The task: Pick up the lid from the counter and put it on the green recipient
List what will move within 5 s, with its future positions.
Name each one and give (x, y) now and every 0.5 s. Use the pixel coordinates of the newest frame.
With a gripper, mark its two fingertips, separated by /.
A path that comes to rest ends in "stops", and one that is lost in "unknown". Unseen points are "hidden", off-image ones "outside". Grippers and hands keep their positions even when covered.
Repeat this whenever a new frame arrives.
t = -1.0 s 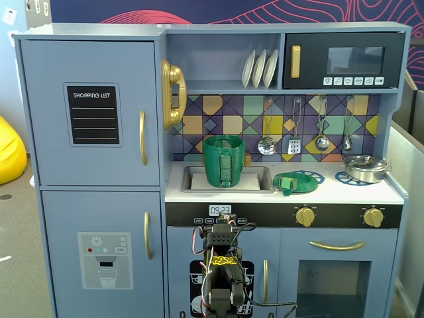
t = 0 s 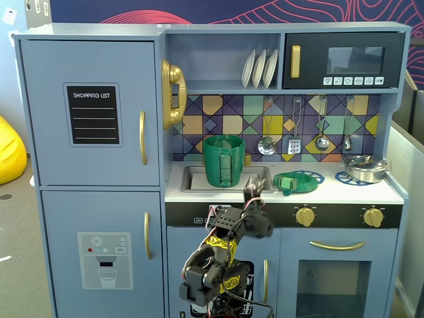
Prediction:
green round lid: (295, 183) (295, 183) (295, 183) (295, 183) (297, 177) (285, 148) (246, 122) (224, 125) (223, 131) (223, 140) (223, 140)
black robot gripper: (264, 217)/(272, 218) (276, 198)/(289, 195) (280, 187)/(295, 187) (285, 184)/(299, 184) (287, 176)/(297, 177) (275, 149)/(285, 150) (239, 123)/(250, 124) (219, 125)/(231, 125) (219, 131)/(230, 131) (220, 139)/(233, 139) (221, 139)/(239, 139)

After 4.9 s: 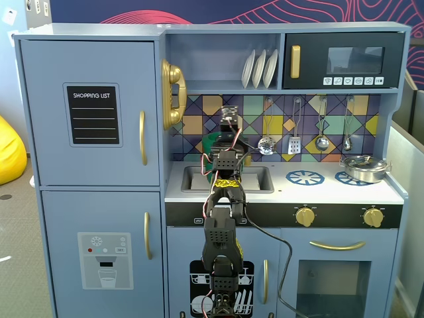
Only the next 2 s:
black robot gripper: (221, 140)/(239, 140) (219, 132)/(238, 133) (223, 198)/(236, 199) (225, 242)/(233, 242) (224, 251)/(230, 251)

